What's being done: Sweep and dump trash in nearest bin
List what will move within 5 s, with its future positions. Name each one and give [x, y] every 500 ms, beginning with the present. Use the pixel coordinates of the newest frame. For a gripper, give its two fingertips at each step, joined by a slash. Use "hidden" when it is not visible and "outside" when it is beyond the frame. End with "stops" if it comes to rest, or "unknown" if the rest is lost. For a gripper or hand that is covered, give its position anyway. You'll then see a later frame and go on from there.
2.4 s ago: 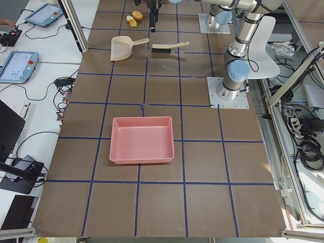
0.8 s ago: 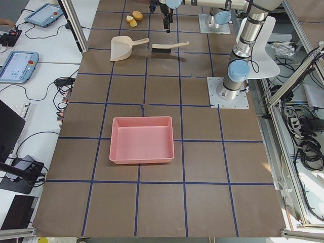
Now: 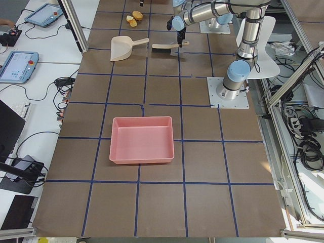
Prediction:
beige hand brush with black bristles: [167, 48] [167, 47] [167, 47] [167, 47] [167, 47] [167, 44] [166, 41] [160, 38] [153, 35] [148, 35] [145, 37]
robot's left gripper: [181, 47]/[184, 40] [181, 46]/[183, 40] [181, 46]/[183, 41] [181, 46]/[183, 42] [182, 46]/[183, 43] [180, 45]/[181, 43] [181, 42]/[182, 40] [179, 38]/[179, 36] [170, 34]/[170, 32] [164, 37]/[164, 34] [164, 37]/[164, 35]
robot's right gripper: [142, 7]/[143, 0] [142, 4]/outside [143, 4]/outside [143, 4]/outside [143, 4]/outside [143, 4]/outside [142, 5]/outside [142, 21]/[142, 14] [143, 36]/[142, 29] [146, 43]/[144, 36] [146, 45]/[145, 39]

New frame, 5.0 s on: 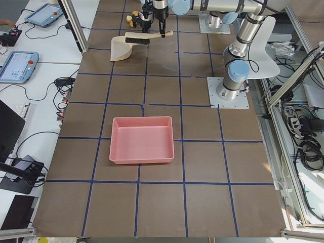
beige hand brush with black bristles: [145, 37] [145, 37] [145, 38] [146, 39] [144, 39] [140, 35] [136, 32] [132, 30] [130, 28] stops
beige dustpan: [125, 48] [125, 48] [123, 40] [121, 26] [124, 10] [130, 4] [133, 1] hidden hidden hidden [146, 7]
robot's left gripper: [164, 37]/[164, 35] [164, 37]/[164, 35] [164, 37]/[164, 35] [164, 38]/[164, 36] [164, 40]/[164, 37] [161, 37]/[161, 35] [149, 30]/[149, 28] [144, 27]/[145, 25] [144, 29]/[145, 27] [140, 27]/[141, 25] [143, 27]/[144, 26]
robot's right gripper: [146, 45]/[145, 38] [145, 44]/[145, 41] [143, 38]/[143, 36] [142, 23]/[141, 20] [145, 1]/outside outside outside outside outside outside outside

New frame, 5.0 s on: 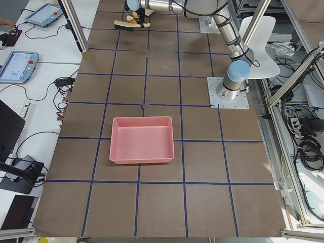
beige hand brush with black bristles: [130, 26] [134, 24] [139, 20] [147, 13] [155, 5] [148, 6] [137, 14] [132, 20] [139, 16] [145, 13] [145, 7]
orange-brown potato-shaped lump: [137, 16] [137, 15] [139, 14] [144, 11] [150, 8] [150, 10] [149, 12] [149, 14] hidden hidden hidden
yellow scrap: [133, 22] hidden hidden hidden [133, 13] [133, 13] [132, 13] [132, 14] hidden hidden hidden
pale orange bread piece: [130, 19] [130, 18] [132, 17] [137, 13] [143, 10] [142, 11] hidden hidden hidden hidden hidden
robot's left gripper: [143, 27]/[144, 26] [145, 26]/[146, 24] [151, 25]/[151, 23] [157, 16]/[159, 15] [163, 12]/[165, 11] [157, 12]/[158, 11] [138, 25]/[140, 24] [138, 29]/[140, 28] [146, 24]/[148, 24] [154, 18]/[156, 17] [154, 13]/[156, 12]

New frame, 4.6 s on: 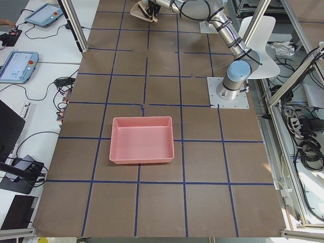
beige hand brush with black bristles: [146, 12] [145, 7] [149, 14] [154, 29] [159, 39] [163, 45] [163, 46] [164, 48] stops
beige dustpan: [143, 10] [142, 8] [140, 5] [138, 2] hidden hidden hidden hidden hidden hidden hidden
robot's left gripper: [154, 17]/[156, 16] [154, 12]/[156, 11] [153, 13]/[154, 12] [166, 29]/[167, 27] [173, 42]/[174, 40] [178, 42]/[178, 40] [179, 44]/[179, 42] [179, 48]/[179, 46] [179, 49]/[179, 47] [180, 50]/[180, 48] [179, 51]/[179, 44]

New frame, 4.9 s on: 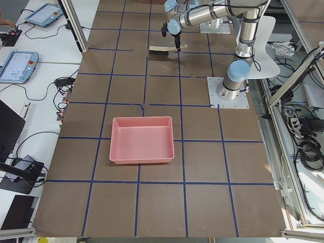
robot's left gripper: [179, 51]/[179, 45] [174, 49]/[175, 41] [155, 44]/[156, 35] [144, 42]/[145, 32] [147, 37]/[149, 27] [145, 37]/[147, 27] stops
robot's right gripper: outside outside outside outside outside outside outside outside outside outside [147, 14]/[147, 12]

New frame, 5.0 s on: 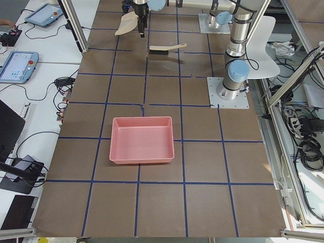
beige dustpan: [130, 22] [130, 40] [131, 45] [132, 47] [133, 49] [134, 50] stops
robot's right gripper: [147, 14]/[147, 12] [147, 33]/[148, 30] [150, 38]/[150, 35] [150, 39]/[150, 36] [152, 41]/[151, 38] [152, 41]/[151, 37] [148, 38]/[148, 31] [140, 26]/[140, 20] [136, 8]/[138, 1] outside outside

